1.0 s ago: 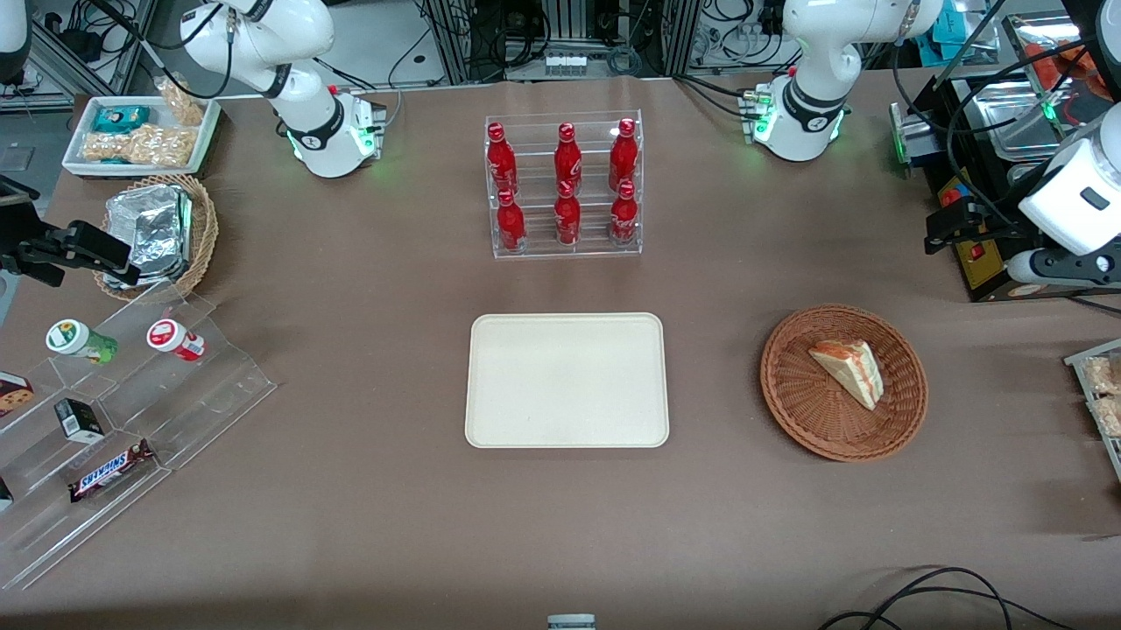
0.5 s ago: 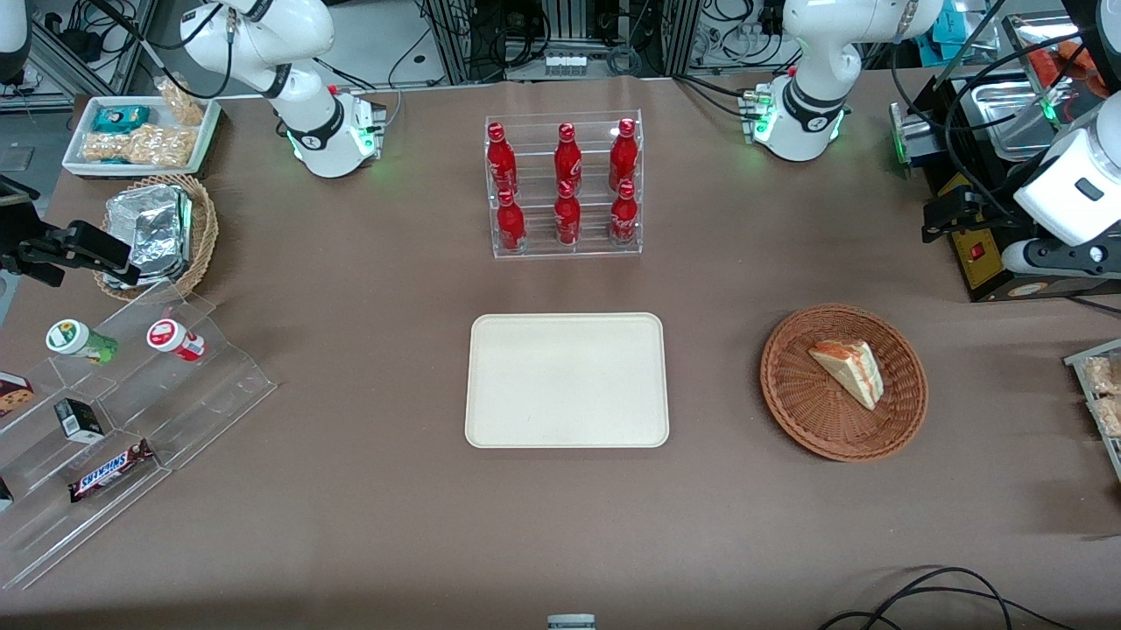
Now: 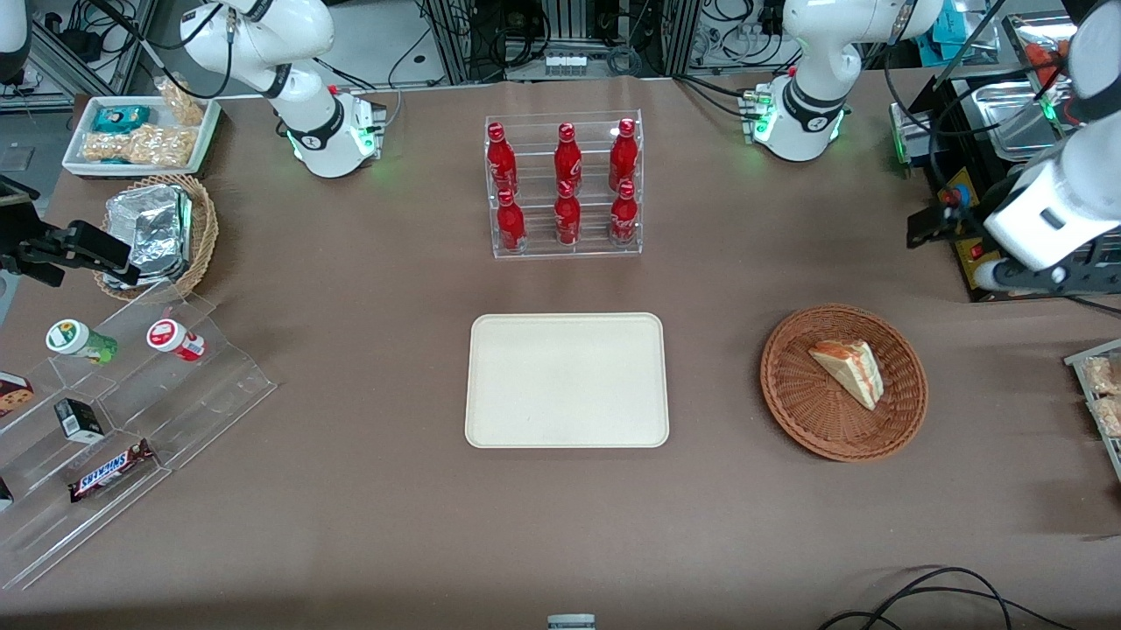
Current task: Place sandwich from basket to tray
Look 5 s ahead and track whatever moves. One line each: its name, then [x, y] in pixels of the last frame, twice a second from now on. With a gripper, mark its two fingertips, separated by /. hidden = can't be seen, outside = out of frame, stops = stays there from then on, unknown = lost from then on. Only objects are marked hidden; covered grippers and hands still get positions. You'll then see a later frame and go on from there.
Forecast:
triangular sandwich: [849, 371] [849, 371] [849, 371] [838, 357] [826, 344] [761, 350] [653, 374] [615, 377] [576, 381] stops
gripper: [911, 243]/[980, 246] [873, 316]/[929, 313] [861, 361]/[891, 327] [844, 376]/[859, 347] [859, 335]/[866, 324] [756, 337]/[762, 332] [631, 355]/[639, 353] [572, 363]/[579, 363] [559, 368]/[585, 365] [567, 322]/[623, 314] [652, 290]/[712, 271]

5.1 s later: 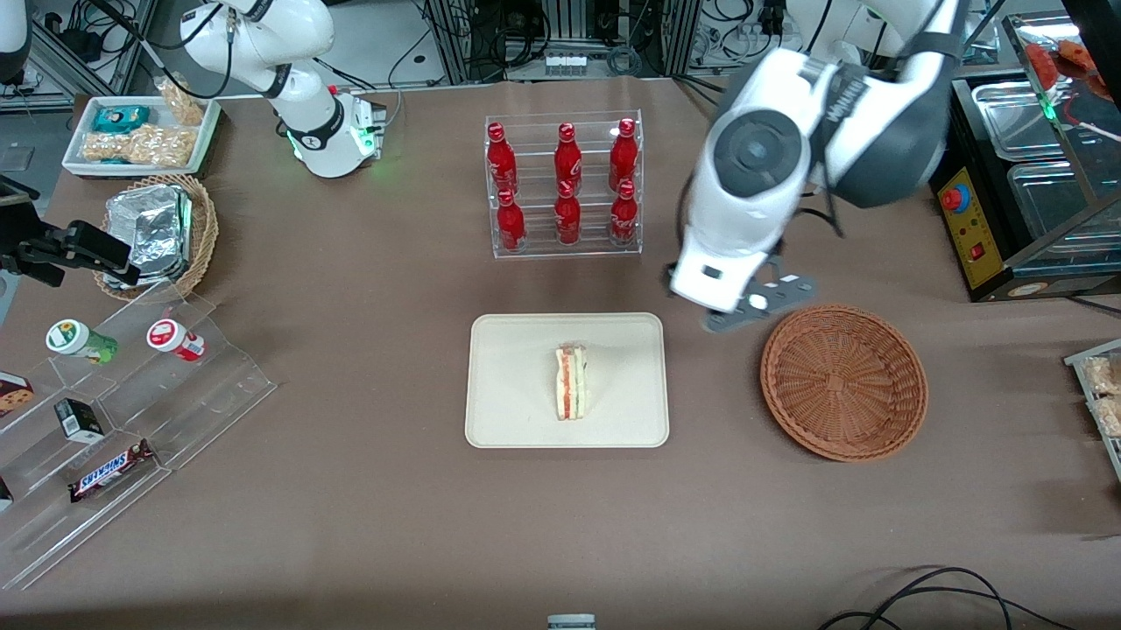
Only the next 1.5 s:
gripper: [685, 291]/[744, 269] [810, 289]/[873, 270] [886, 234]/[956, 232] [890, 236]/[961, 237]

